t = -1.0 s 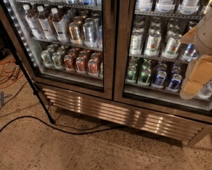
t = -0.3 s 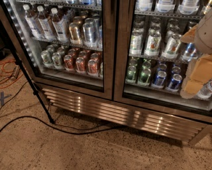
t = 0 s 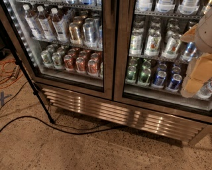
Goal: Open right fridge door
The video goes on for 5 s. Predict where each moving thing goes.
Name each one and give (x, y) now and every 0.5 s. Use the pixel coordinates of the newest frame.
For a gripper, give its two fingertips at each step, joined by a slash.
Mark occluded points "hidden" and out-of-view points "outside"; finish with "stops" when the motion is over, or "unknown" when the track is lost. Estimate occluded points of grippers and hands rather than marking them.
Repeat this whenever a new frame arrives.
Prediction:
robot gripper with orange fingers: (181, 39)/(185, 96) (180, 40)/(185, 96) (180, 41)/(185, 95) (181, 41)/(186, 94) (181, 42)/(186, 93) (180, 42)/(185, 93) (180, 43)/(184, 92) (179, 44)/(184, 92) (179, 43)/(185, 91) stops

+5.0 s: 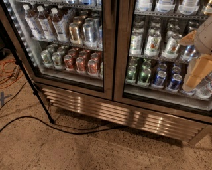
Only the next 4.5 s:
robot gripper with orange fingers: (179, 42)/(185, 90) (178, 42)/(186, 89) (178, 42)/(186, 89) (178, 42)/(186, 88) (176, 42)/(184, 85) (177, 41)/(185, 84) (177, 40)/(186, 82) (177, 39)/(186, 81) (177, 37)/(186, 79) (177, 37)/(187, 78)

